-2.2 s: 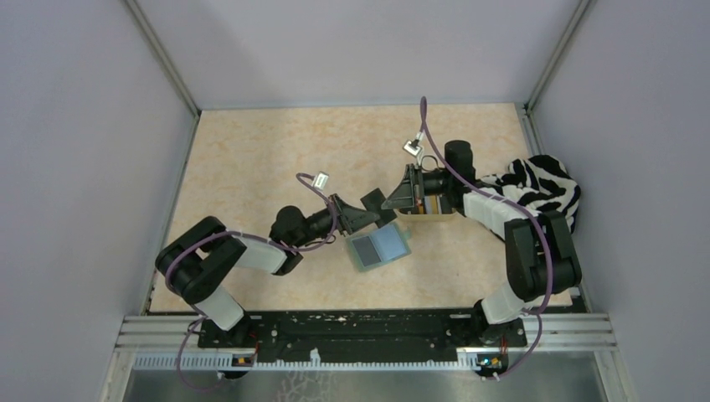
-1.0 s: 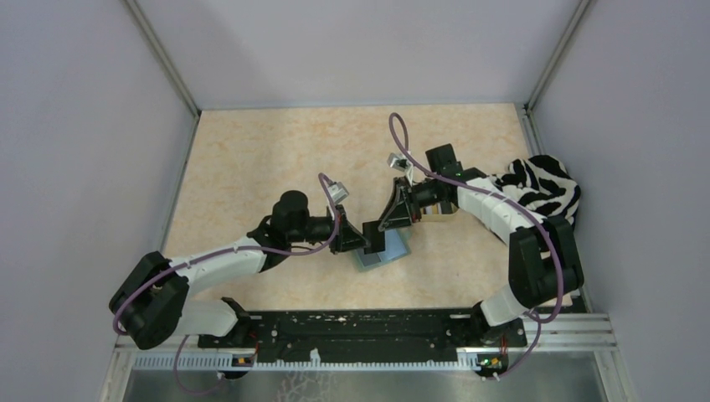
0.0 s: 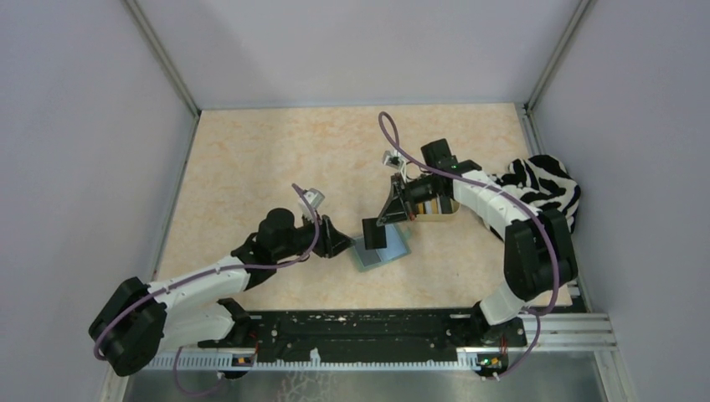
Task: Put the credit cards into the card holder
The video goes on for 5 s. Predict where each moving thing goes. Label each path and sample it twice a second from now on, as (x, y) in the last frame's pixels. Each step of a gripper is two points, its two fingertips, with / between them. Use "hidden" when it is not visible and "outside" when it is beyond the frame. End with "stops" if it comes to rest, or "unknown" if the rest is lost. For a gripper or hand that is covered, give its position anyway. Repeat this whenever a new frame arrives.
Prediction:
black credit card: (374, 233) (379, 231) (383, 239) (386, 237) (387, 239) (386, 242) (385, 242) (385, 243) (384, 247) stops
robot's left gripper: (347, 237)/(355, 241) (351, 249)/(355, 250) (351, 250)/(355, 251) (346, 254)/(351, 254) (359, 252)/(362, 252) (357, 258)/(358, 258) stops
robot's right gripper: (376, 224)/(376, 224) (380, 222)/(380, 222) (385, 226)/(385, 226) (389, 228)/(389, 228) (390, 229)/(390, 229) (390, 232)/(390, 232) (388, 232)/(388, 232) (388, 233)/(388, 233) (388, 234)/(388, 234) (386, 238)/(386, 238) (382, 239)/(382, 239)

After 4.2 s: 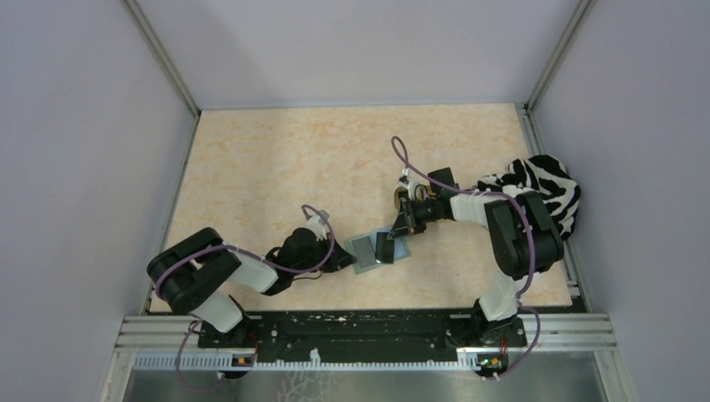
robot's left gripper: (355, 258)/(355, 258) (355, 258)/(355, 258) (355, 258)/(355, 258) (355, 258)/(355, 258) (356, 258)/(356, 258) (356, 258)/(356, 258) (357, 258)/(357, 258) (357, 257)/(357, 257) (355, 256)/(358, 256) (357, 245)/(361, 245) (387, 248)/(391, 248)

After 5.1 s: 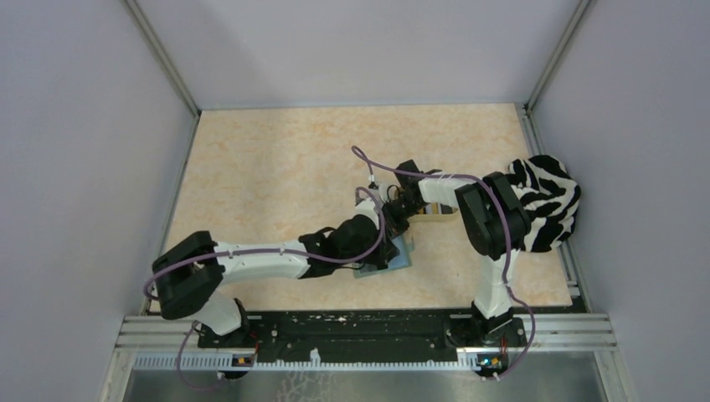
black credit card: (376, 257) hidden hidden hidden hidden (359, 240) (359, 240) (362, 244) (366, 252) hidden hidden
green and blue card holder: (380, 255) (379, 256) (377, 256) (376, 257) (371, 253) (367, 250) (366, 250) (367, 253) (373, 259) stops
robot's left gripper: (392, 250)/(397, 250) (390, 255)/(392, 255) (386, 253)/(391, 252) (377, 252)/(383, 251) (362, 250)/(376, 249) (351, 242)/(375, 247) (331, 226)/(338, 227) (339, 227)/(339, 227) (345, 242)/(345, 242) (345, 248)/(345, 248) (345, 252)/(345, 252)
robot's right gripper: (376, 246)/(377, 246) (376, 247)/(377, 247) (376, 247)/(376, 247) (373, 247)/(377, 246) (374, 243)/(380, 240) (381, 230)/(384, 227) (386, 237)/(386, 237) (373, 250)/(373, 250) (375, 250)/(375, 250) (378, 254)/(378, 254) (378, 259)/(378, 259)

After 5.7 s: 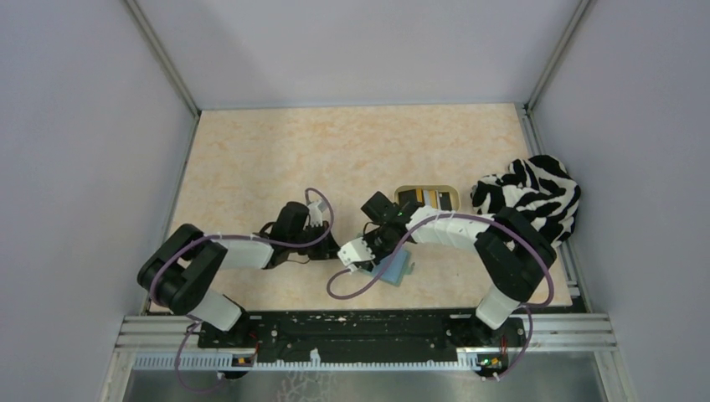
robot's left gripper: (344, 255)/(344, 255) (335, 243)/(338, 244) (339, 257)/(340, 257) (343, 256)/(343, 256) (344, 256)/(344, 256) (344, 256)/(344, 256) (343, 256)/(343, 256) (336, 238)/(337, 238) (318, 242)/(334, 248) stops
robot's right gripper: (375, 250)/(375, 250) (384, 250)/(383, 248) (381, 258)/(381, 258) (379, 258)/(379, 258) (380, 259)/(380, 259) (379, 260)/(379, 260) (379, 260)/(378, 259) (392, 229)/(392, 226) (412, 190)/(426, 179) (422, 199)/(437, 196) (424, 202)/(441, 200)

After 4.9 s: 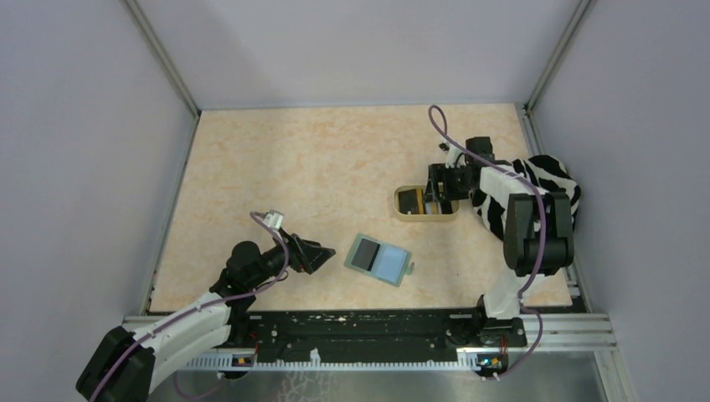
black credit card with chip: (442, 201) (442, 201) (442, 201) (442, 201) (442, 201) (442, 201) (442, 201) (442, 201) (439, 200) (437, 186) (425, 179)
robot's right gripper: (424, 201)/(441, 199) (421, 200)/(438, 201) (418, 196)/(427, 199) (414, 197)/(420, 201) (413, 198)/(420, 203) (412, 200)/(419, 206) (417, 200)/(422, 205) (425, 199)/(428, 203) (435, 201)/(435, 201) (443, 188)/(443, 188) (429, 176)/(429, 176)

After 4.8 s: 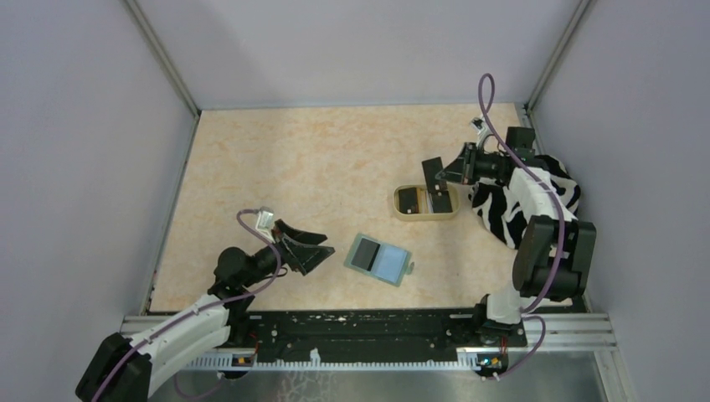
black credit card with chip: (435, 175) (406, 198) (386, 226) (377, 235) (364, 241) (354, 246) (351, 250) (355, 253) (362, 255) (369, 256) (371, 257)
robot's left gripper: (326, 237)/(333, 248) (333, 229)/(336, 244) (363, 219)/(366, 229) (372, 226)/(373, 229) (363, 229)/(363, 229) (345, 240)/(345, 240) (345, 245)/(345, 245) (346, 248)/(346, 248) (354, 250)/(354, 250) (361, 246)/(361, 246) (361, 248)/(361, 248)
robot's right gripper: (436, 176)/(436, 176) (401, 207)/(401, 207) (386, 229)/(386, 229) (382, 234)/(382, 234) (384, 238)/(383, 229) (411, 279)/(401, 264) (415, 278)/(410, 270) (415, 268)/(414, 267) (414, 243)/(413, 234) (403, 251)/(402, 240) (405, 260)/(404, 251)

